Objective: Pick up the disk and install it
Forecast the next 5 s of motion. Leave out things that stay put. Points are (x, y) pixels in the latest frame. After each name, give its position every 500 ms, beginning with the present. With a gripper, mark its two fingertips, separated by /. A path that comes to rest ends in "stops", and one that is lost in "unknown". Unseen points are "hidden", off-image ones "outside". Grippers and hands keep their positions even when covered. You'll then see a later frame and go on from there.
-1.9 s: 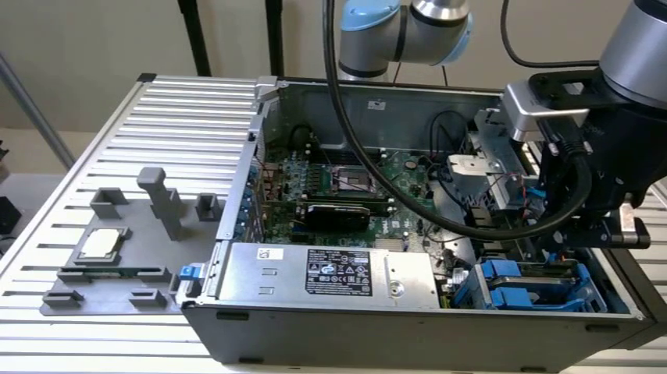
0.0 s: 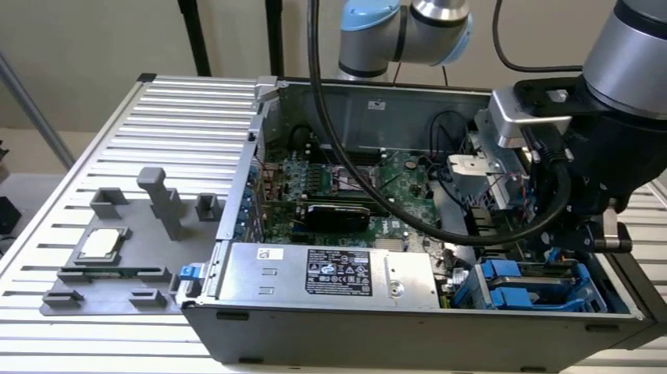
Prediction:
gripper: (536, 243)/(536, 243) (536, 250)/(536, 250) (536, 254)/(536, 254) (537, 256)/(537, 256) (538, 256)/(538, 256) (538, 256)/(538, 256) (538, 257)/(538, 257) (538, 257)/(538, 257) (538, 258)/(538, 258) (538, 261)/(538, 261) (529, 220)/(559, 293)

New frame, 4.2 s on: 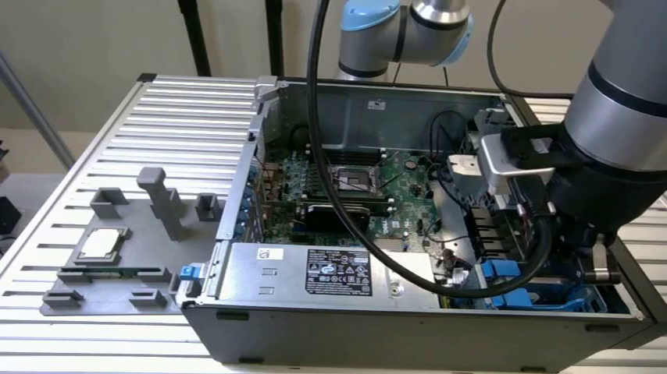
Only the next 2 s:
gripper: (538, 260)/(538, 260) (538, 261)/(538, 261) (531, 217)/(562, 290) (531, 212)/(562, 286) (523, 211)/(553, 286)

